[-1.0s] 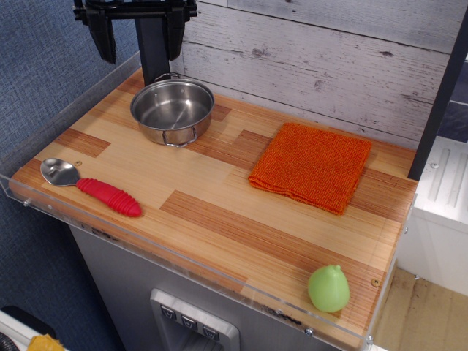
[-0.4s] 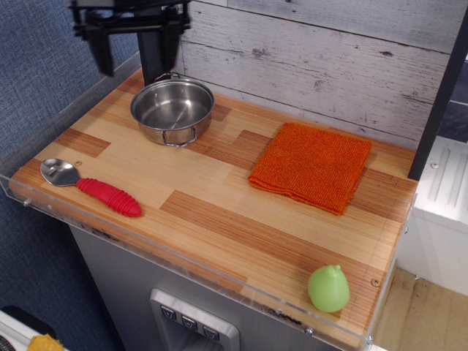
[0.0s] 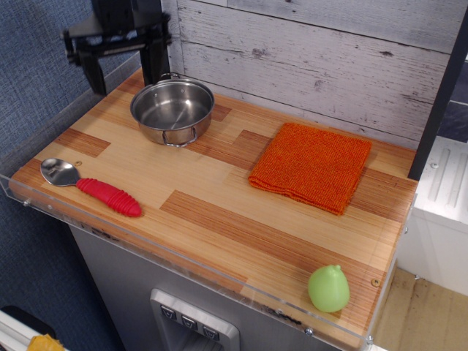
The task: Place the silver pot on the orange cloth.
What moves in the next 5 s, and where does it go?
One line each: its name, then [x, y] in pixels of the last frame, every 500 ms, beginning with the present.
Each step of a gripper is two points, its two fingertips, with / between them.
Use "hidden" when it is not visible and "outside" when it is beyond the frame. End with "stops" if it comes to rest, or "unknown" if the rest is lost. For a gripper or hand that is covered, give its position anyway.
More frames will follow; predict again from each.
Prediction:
silver pot: [173, 110] [173, 110] [173, 110] [171, 111] [175, 110] [172, 107] [160, 102] [216, 105] [263, 110] [296, 140] [302, 150]
black robot gripper: [102, 95]/[153, 86] [111, 115]/[156, 103] [113, 130]/[156, 116] [124, 130]/[147, 122] [137, 129]/[147, 124] [134, 120]/[144, 115] [124, 111]/[134, 106] [175, 115]/[185, 110] [214, 118]/[225, 113] [250, 146]/[261, 141] [259, 157]/[270, 152]

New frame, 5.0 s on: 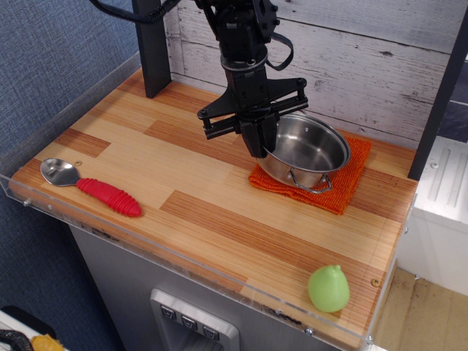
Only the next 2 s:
silver pot: [302, 150] [297, 153] stops
black robot gripper: [259, 157]/[270, 152] [249, 163]/[264, 157] [222, 160]/[266, 146] [146, 129]/[202, 118] [79, 124]/[140, 125]

